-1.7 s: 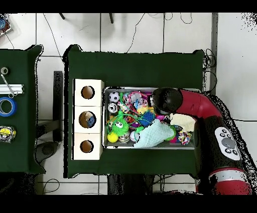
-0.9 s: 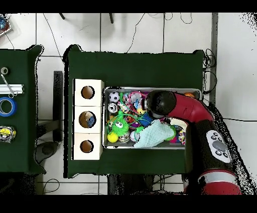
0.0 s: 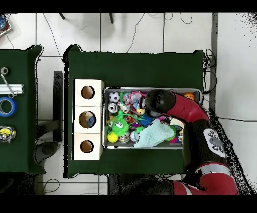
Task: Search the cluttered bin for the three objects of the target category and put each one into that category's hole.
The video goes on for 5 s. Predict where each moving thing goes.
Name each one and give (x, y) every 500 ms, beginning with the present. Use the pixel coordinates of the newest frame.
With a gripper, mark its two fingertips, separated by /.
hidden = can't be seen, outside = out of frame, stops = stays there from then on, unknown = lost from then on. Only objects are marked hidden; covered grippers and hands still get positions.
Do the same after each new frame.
gripper: (144, 104)/(152, 105) (144, 103)/(152, 104) (144, 102)/(151, 103) (144, 101)/(152, 102) (146, 101)/(153, 102) (149, 101)/(150, 101) (149, 101)/(150, 101) (148, 105)/(149, 105) (148, 112)/(148, 112) (151, 109)/(151, 109) (150, 102)/(158, 104)

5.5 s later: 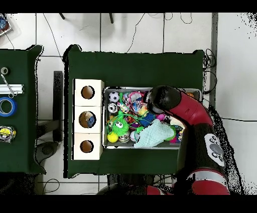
gripper: (149, 98)/(157, 100) (145, 98)/(152, 100) (143, 96)/(150, 99) (146, 98)/(153, 100) (145, 104)/(152, 106) (145, 105)/(152, 108) (146, 104)/(152, 107) (144, 103)/(150, 108) (140, 102)/(145, 107) (136, 102)/(141, 107) (137, 102)/(140, 105)

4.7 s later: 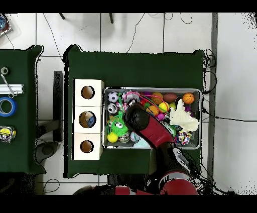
green jump rope: (126, 119) (126, 120) (126, 120) (127, 119) (128, 117) (129, 115) (130, 114) stops
gripper: (136, 102)/(141, 107) (139, 103)/(141, 104) (141, 105)/(143, 106) (136, 115)/(138, 117) (142, 114)/(144, 115) (146, 107)/(149, 109) (161, 106)/(163, 107) (164, 107)/(167, 109) (159, 106)/(161, 107) (148, 102)/(151, 103) (131, 103)/(134, 103)

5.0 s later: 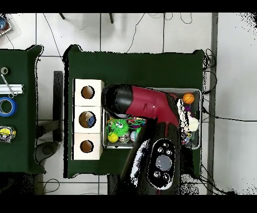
gripper: (131, 103)/(134, 103) (117, 105)/(119, 106) (117, 108)/(120, 110) (115, 97)/(117, 98) (109, 99)/(111, 100) (111, 100)/(113, 102) (102, 103)/(104, 105) (91, 105)/(93, 107) (91, 105)/(93, 107) (96, 107)/(98, 109) (95, 109)/(97, 111)

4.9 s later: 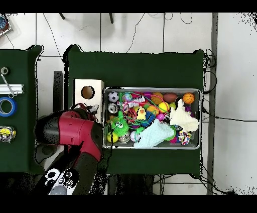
small dark stone: (92, 113) (89, 115) (90, 117) (91, 117) (90, 117) (91, 119) (90, 119) (90, 119) hidden (90, 119) (90, 119)
gripper: (95, 108)/(97, 110) (92, 110)/(94, 112) (94, 113)/(96, 115) (94, 113)/(96, 115) (93, 113)/(96, 117) (96, 113)/(101, 120) (99, 115)/(104, 122) (97, 122)/(101, 129) (121, 108)/(125, 116) (152, 98)/(156, 106) (156, 99)/(161, 107)

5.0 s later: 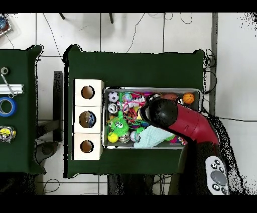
gripper: (156, 100)/(161, 107) (147, 102)/(152, 108) (144, 99)/(150, 105) (143, 101)/(149, 107) (141, 110)/(148, 116) (122, 121)/(130, 125) (100, 144)/(110, 145) (106, 152)/(115, 152) (110, 147)/(119, 147) (114, 140)/(122, 140) (124, 137)/(131, 139)

